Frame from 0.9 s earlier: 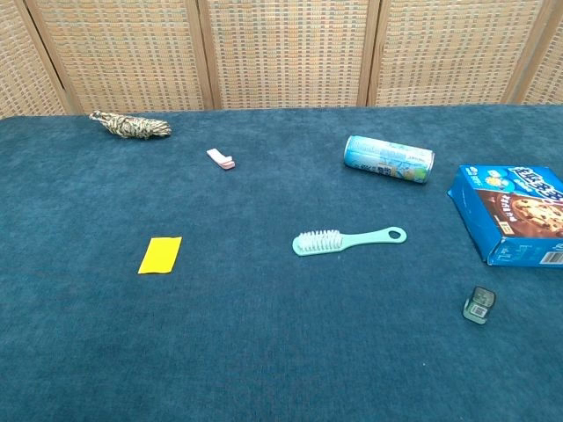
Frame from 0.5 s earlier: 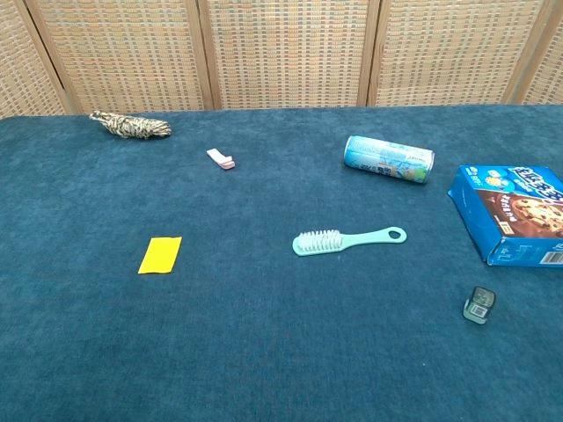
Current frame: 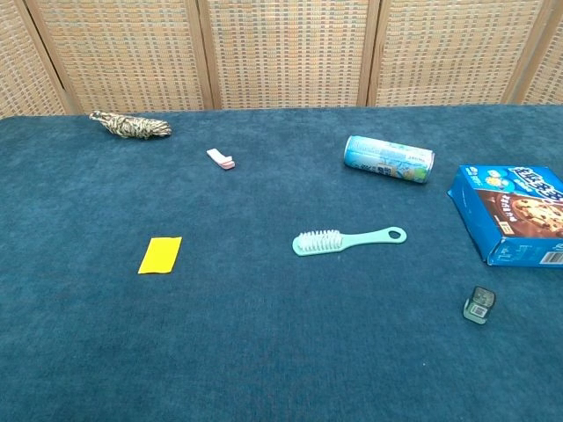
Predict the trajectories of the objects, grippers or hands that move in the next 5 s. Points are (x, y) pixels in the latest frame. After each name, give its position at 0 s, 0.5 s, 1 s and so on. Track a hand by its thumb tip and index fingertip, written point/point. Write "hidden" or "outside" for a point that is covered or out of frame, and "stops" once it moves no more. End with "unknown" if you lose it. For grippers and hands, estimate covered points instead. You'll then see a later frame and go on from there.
five-fingered robot hand: outside outside (26, 248)/(62, 128) (116, 254)/(153, 163) (140, 270)/(173, 187) (154, 275)/(185, 195) (158, 270)/(188, 195) (160, 246)/(191, 188) (160, 244)/(188, 193) (156, 266)/(180, 213) (154, 275)/(177, 222)

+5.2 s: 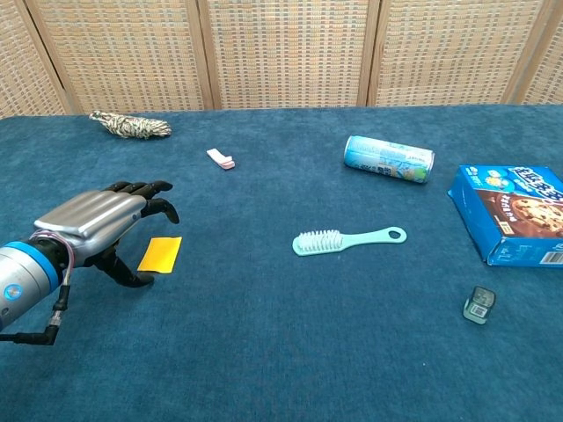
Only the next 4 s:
yellow piece of tape: (160, 255) (160, 255) (162, 251) (162, 252) (162, 252) (162, 251) (162, 249) (163, 243) (162, 226)
five-fingered robot hand: (153, 279)/(177, 222) (156, 275)/(173, 224) (157, 264)/(175, 229) (159, 262)/(170, 241) (158, 262)/(164, 252) (156, 257)/(160, 253) (155, 253)/(159, 250) (155, 240)/(160, 237) (156, 213)/(161, 209)

